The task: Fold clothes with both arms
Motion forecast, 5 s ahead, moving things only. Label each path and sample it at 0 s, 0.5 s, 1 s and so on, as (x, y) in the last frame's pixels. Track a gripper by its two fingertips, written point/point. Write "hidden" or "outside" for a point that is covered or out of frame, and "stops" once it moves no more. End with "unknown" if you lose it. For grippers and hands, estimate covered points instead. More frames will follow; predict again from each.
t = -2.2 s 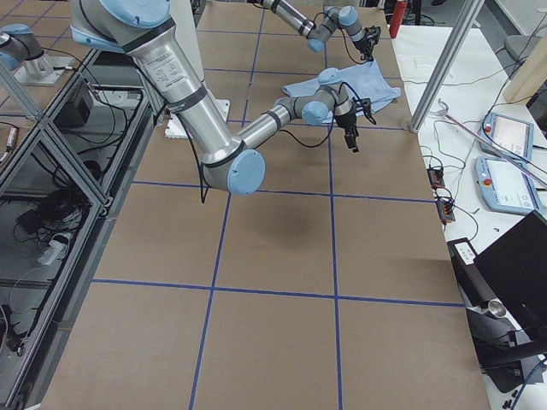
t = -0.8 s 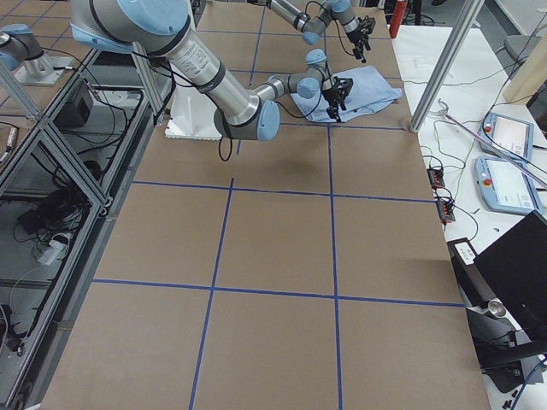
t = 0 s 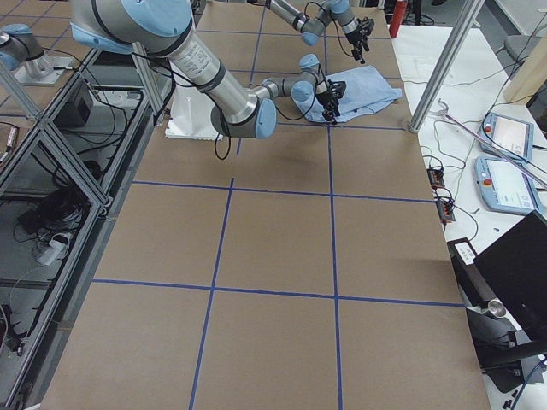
light blue shirt: (344, 91) (344, 91) (338, 96) (323, 108) (303, 123) stops
robot's right gripper: (338, 116)/(335, 124) (337, 117)/(336, 118) (328, 111)/(328, 111) (291, 120)/(290, 121) (274, 135)/(274, 136) (274, 128)/(274, 137) (265, 126)/(269, 135) (251, 124)/(256, 130) (248, 130)/(252, 136) (248, 133)/(251, 137) (253, 136)/(253, 136)

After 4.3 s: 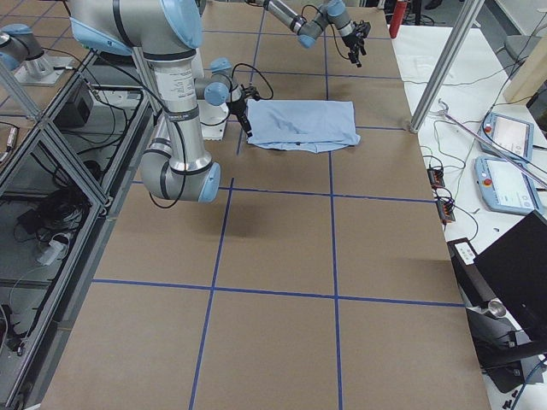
robot's right gripper: (247, 132)/(251, 137) (251, 135)/(252, 137) (257, 135)/(257, 135) (254, 142)/(254, 142) (248, 131)/(250, 138) (246, 132)/(250, 140) (249, 135)/(251, 140) (251, 137)/(252, 139) (257, 137)/(257, 138) (253, 152)/(253, 152) (241, 155)/(240, 156)

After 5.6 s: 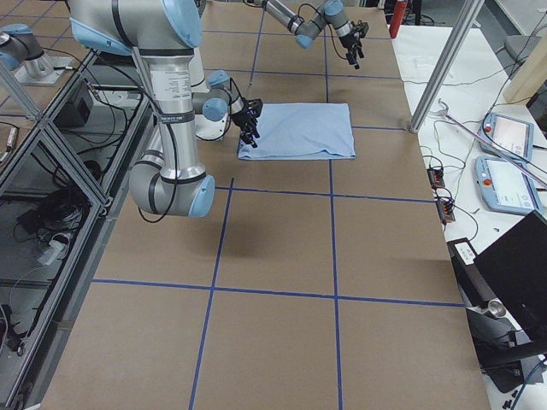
robot's left gripper: (362, 60)/(357, 70) (336, 69)/(334, 75) (288, 80)/(288, 84) (258, 94)/(261, 98) (247, 101)/(248, 105) (244, 104)/(246, 108) (244, 105)/(245, 109) stops
robot's right gripper: (258, 139)/(256, 148) (276, 117)/(272, 134) (284, 115)/(276, 133) (286, 117)/(278, 135) (286, 118)/(278, 136) (286, 118)/(277, 136) (286, 119)/(277, 137) (286, 120)/(277, 138) (278, 129)/(267, 144) (262, 133)/(251, 145) (251, 135)/(241, 146)

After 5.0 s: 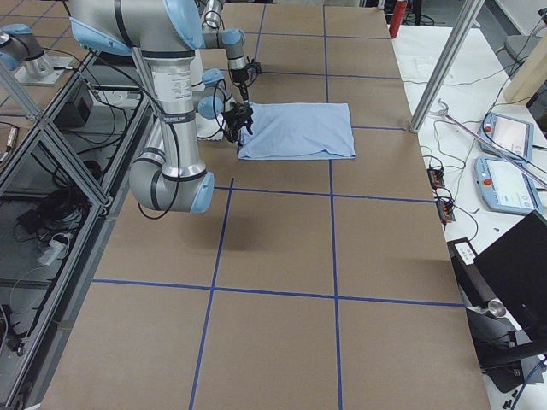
light blue shirt: (297, 131) (297, 131) (297, 131) (297, 131) (296, 130) (286, 123) (286, 122) (290, 125) (294, 127) stops
robot's left gripper: (247, 108)/(247, 108) (247, 108)/(247, 108) (247, 108)/(247, 108) (247, 108)/(247, 108) (247, 105)/(247, 106) (245, 83)/(245, 83) (250, 65)/(250, 65) (282, 75)/(282, 75) (307, 93)/(307, 94) (313, 101)/(313, 101) (319, 92)/(319, 98)
robot's right gripper: (251, 135)/(241, 146) (250, 136)/(240, 146) (251, 137)/(243, 145) (250, 140)/(249, 140) (252, 137)/(251, 138) (249, 110)/(248, 111) (247, 98)/(247, 98) (274, 106)/(274, 107) (301, 123)/(301, 123) (313, 133)/(313, 133) (319, 127)/(314, 135)

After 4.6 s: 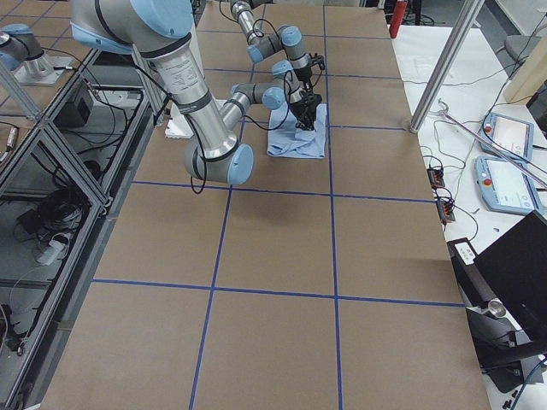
robot's left gripper: (313, 101)/(313, 102) (322, 88)/(321, 95) (328, 77)/(324, 87) stops
robot's right gripper: (314, 133)/(313, 134) (318, 125)/(313, 134) (303, 118)/(300, 131) (310, 128)/(308, 139) (342, 149)/(342, 159) (341, 131)/(341, 144) (307, 126)/(307, 136) (304, 132)/(305, 140) (305, 135)/(307, 141) (309, 139)/(311, 142) (322, 151)/(323, 152)

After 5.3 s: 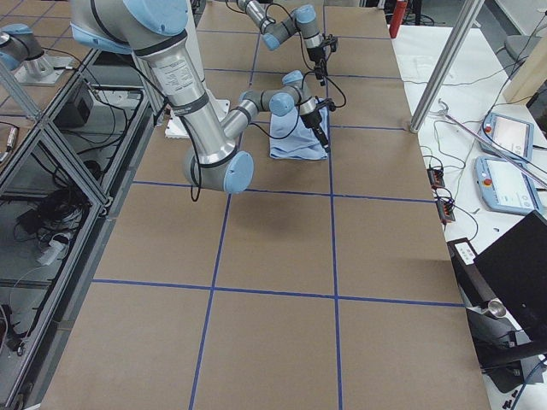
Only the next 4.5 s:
light blue shirt: (299, 130) (299, 130) (301, 129) (305, 127) (308, 125) (310, 123) stops
robot's left gripper: (326, 78)/(323, 86) (325, 79)/(322, 87) (306, 97)/(303, 106) (305, 102)/(301, 113) (324, 99)/(323, 111) (348, 82)/(347, 95) (350, 79)/(348, 91) (344, 71)/(341, 81) (338, 38)/(333, 49) outside/(323, 3)
robot's right gripper: (325, 149)/(328, 152) (323, 130)/(328, 142) (331, 125)/(335, 139) (332, 126)/(336, 139) (332, 126)/(336, 140) (332, 127)/(335, 141) (332, 128)/(335, 142) (338, 132)/(343, 146) (355, 160)/(364, 177) (341, 229)/(353, 252)

